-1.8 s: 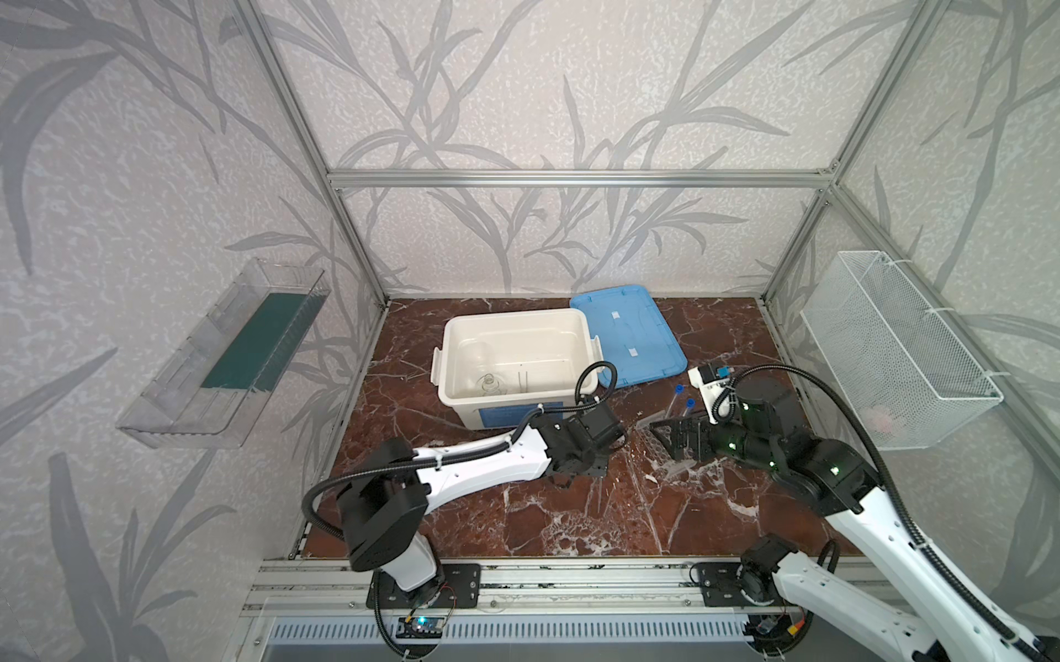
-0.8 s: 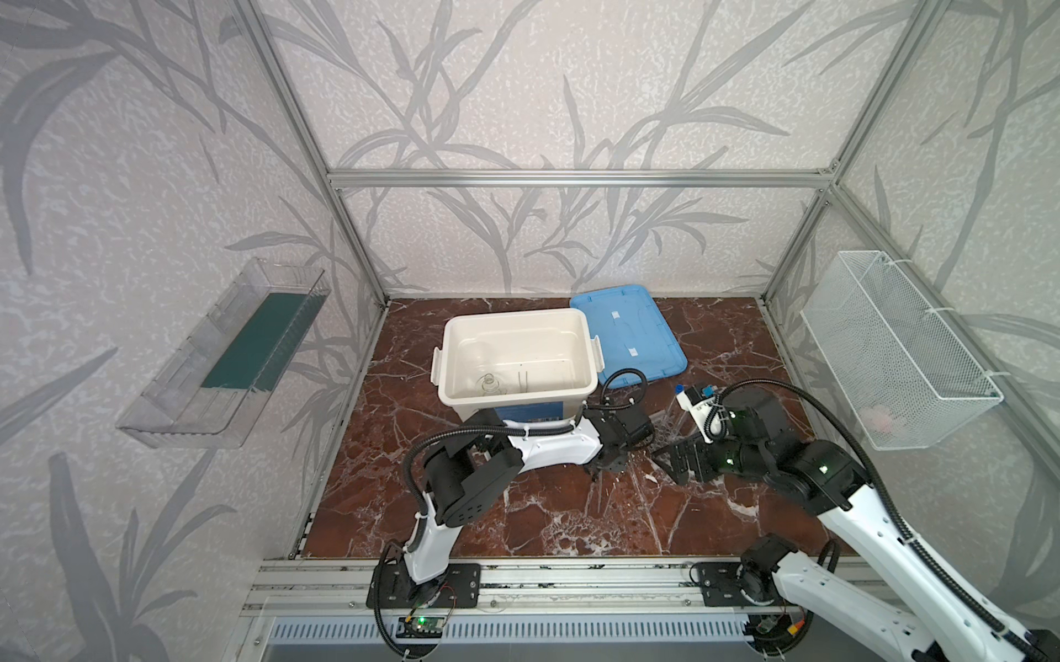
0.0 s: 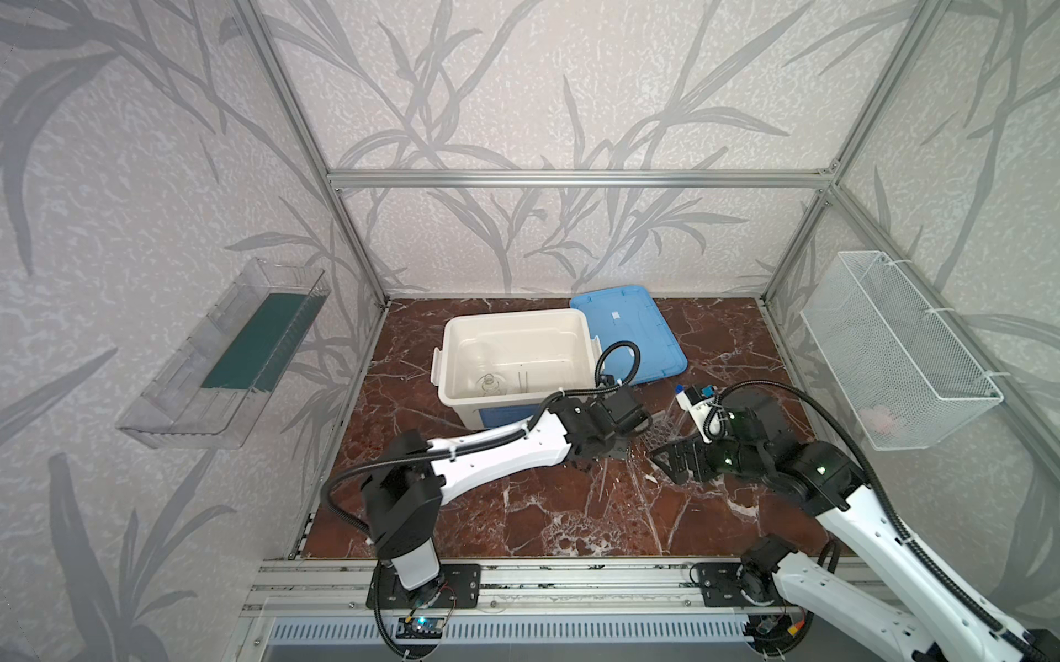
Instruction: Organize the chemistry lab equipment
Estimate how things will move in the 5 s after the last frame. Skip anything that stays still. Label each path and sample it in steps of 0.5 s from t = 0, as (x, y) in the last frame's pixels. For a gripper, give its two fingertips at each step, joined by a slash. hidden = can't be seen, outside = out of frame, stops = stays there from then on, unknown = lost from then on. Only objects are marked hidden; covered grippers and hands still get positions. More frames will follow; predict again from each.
small black wire stand: (606, 449) (523, 354) (542, 351) (547, 373) (550, 380) (550, 381) hidden hidden hidden hidden hidden
robot's left gripper: (610, 438)/(610, 438) (560, 320)/(560, 320) (559, 342)/(559, 342) (563, 364)/(564, 364) (563, 373)/(567, 372) (548, 372)/(577, 366) (561, 308)/(605, 302) (575, 336)/(617, 333) stops
robot's right gripper: (651, 455)/(685, 442) (619, 389)/(650, 382) (598, 361)/(630, 357) (599, 360)/(631, 355) (605, 366)/(636, 362) (611, 366)/(643, 363) (651, 323)/(684, 327) (665, 355)/(698, 360) (678, 358)/(695, 360) (678, 364)/(687, 366) (683, 367)/(688, 368)

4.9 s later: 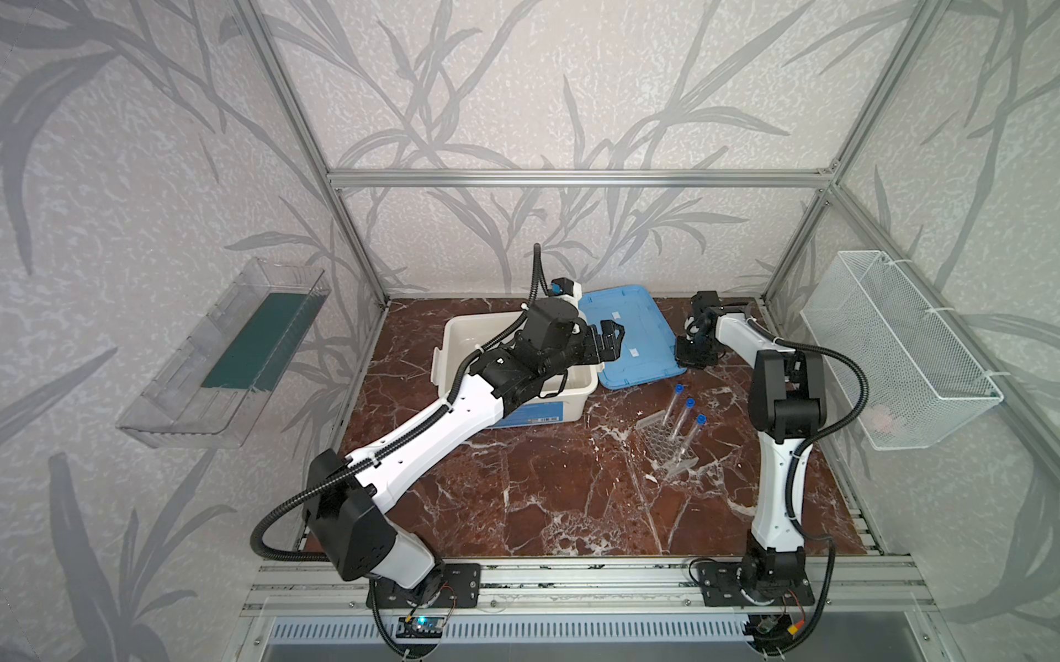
blue plastic lid: (629, 334) (632, 336) (635, 337) (636, 338) (636, 338) (637, 338) (645, 327) (657, 311) (665, 292) (668, 271) (652, 277)
robot's left gripper: (582, 334)/(622, 330) (581, 336)/(621, 331) (587, 341)/(626, 335) (592, 346)/(631, 340) (598, 345)/(636, 340) (607, 347)/(643, 342) (596, 341)/(634, 336) (595, 343)/(633, 337) (597, 344)/(633, 340) (581, 329)/(619, 328) (605, 329)/(618, 329)
robot's right gripper: (681, 364)/(686, 365) (694, 364)/(698, 366) (703, 341)/(712, 344) (683, 356)/(697, 358) (684, 367)/(695, 368) (688, 372)/(689, 372) (700, 374)/(700, 374) (713, 363)/(713, 363) (724, 338)/(724, 338) (732, 329)/(732, 329) (710, 348)/(710, 348)

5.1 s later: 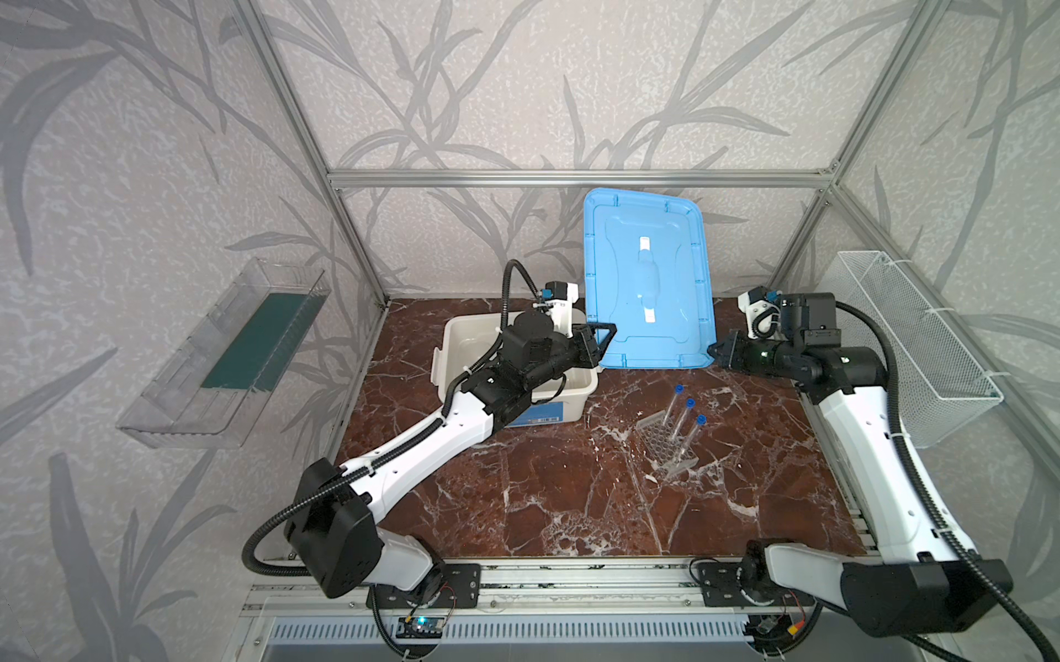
blue plastic lid: (648, 280) (626, 296) (618, 287) (627, 291) (634, 289) (658, 311) (638, 324) (634, 316) (617, 293) (595, 299) (570, 309)
robot's left gripper: (608, 329)/(616, 329) (590, 341)/(595, 341) (567, 335)/(573, 339) (568, 339)/(574, 343) (573, 336)/(579, 341) (590, 349)/(595, 354) (594, 354)/(601, 363) (572, 345)/(614, 380) (503, 369)/(534, 363) (505, 368)/(524, 352) (498, 373)/(513, 355)
robot's right gripper: (707, 349)/(707, 349) (681, 335)/(713, 346) (655, 257)/(683, 266) (645, 257)/(670, 277) (711, 252)/(728, 274) (693, 252)/(705, 281) (689, 287)/(693, 295) (689, 291)/(691, 295) (671, 270)/(672, 272) (638, 297)/(640, 300) (626, 299)/(627, 301)

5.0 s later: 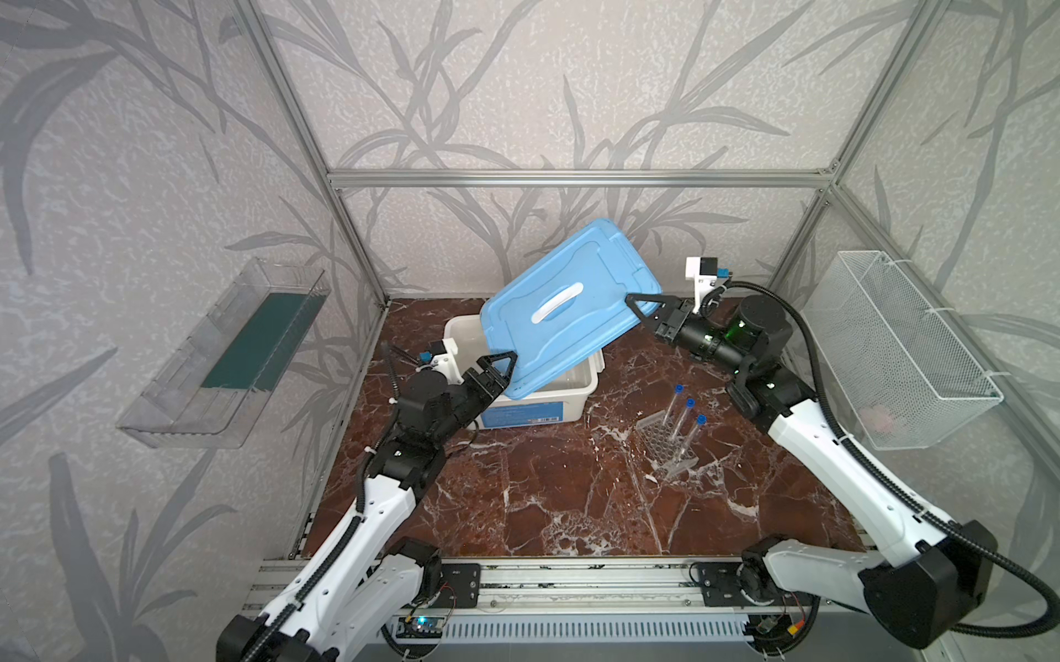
blue plastic lid: (570, 309) (533, 329) (523, 344) (518, 346) (517, 338) (517, 338) (517, 338) (517, 339) (517, 346) (517, 353) (522, 355)
robot's left gripper: (498, 373)/(513, 355) (474, 382)/(486, 368) (456, 381)/(470, 367) (446, 375)/(464, 360) (437, 361)/(456, 346) (423, 346)/(452, 329) (428, 356)/(455, 341) (431, 358)/(455, 344) (435, 363)/(455, 351) (435, 367)/(454, 355) (452, 367)/(466, 358)
robot's right gripper: (626, 299)/(627, 301) (591, 326)/(594, 327) (575, 351)/(584, 355) (564, 376)/(582, 380) (568, 387)/(591, 386) (575, 337)/(613, 332) (570, 340)/(598, 336) (575, 350)/(595, 346) (573, 372)/(594, 366) (576, 379)/(597, 373) (585, 375)/(606, 369)

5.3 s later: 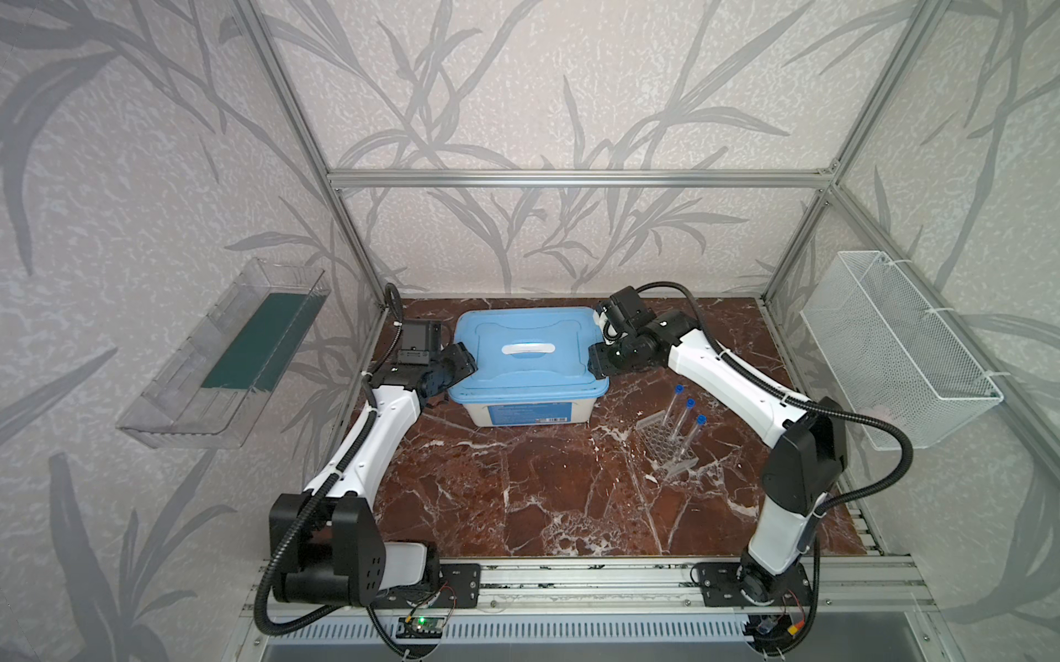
robot's left gripper: (449, 371)/(471, 357) (438, 362)/(465, 342) (449, 363)/(468, 349) (458, 358)/(473, 352) (461, 356)/(472, 354) (461, 357)/(471, 354) (461, 357)/(471, 354) (462, 357)/(472, 354) (471, 358)/(485, 353) (432, 344)/(475, 329) (407, 386)/(449, 369)
robot's right gripper: (590, 368)/(611, 363) (588, 364)/(608, 360) (587, 363)/(605, 359) (591, 361)/(609, 358) (593, 360)/(611, 357) (599, 358)/(634, 356) (589, 360)/(614, 362) (589, 357)/(605, 354) (560, 369)/(575, 363) (594, 330)/(633, 316) (720, 359)/(764, 371)

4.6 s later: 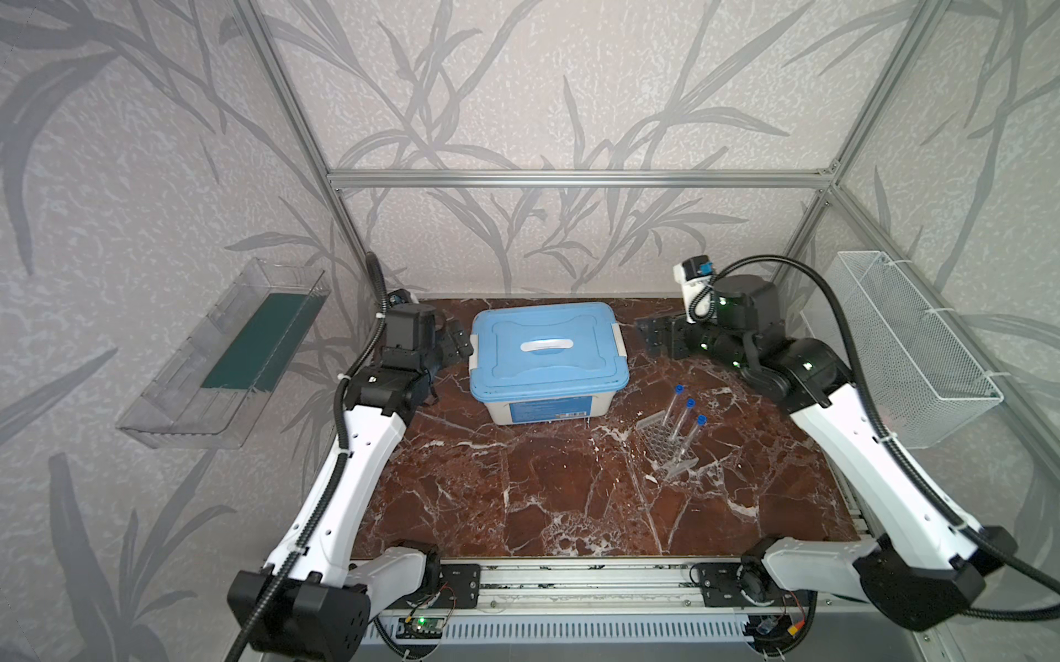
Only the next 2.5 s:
robot's left gripper: (416, 348)/(459, 331) (403, 389)/(446, 371) (398, 399)/(441, 385) (409, 396)/(449, 386) (419, 388)/(458, 382) (419, 386)/(458, 380)
robot's right gripper: (637, 322)/(681, 313) (721, 370)/(764, 383) (712, 399)/(752, 411) (710, 396)/(749, 403) (693, 387)/(732, 388) (686, 388)/(725, 386)

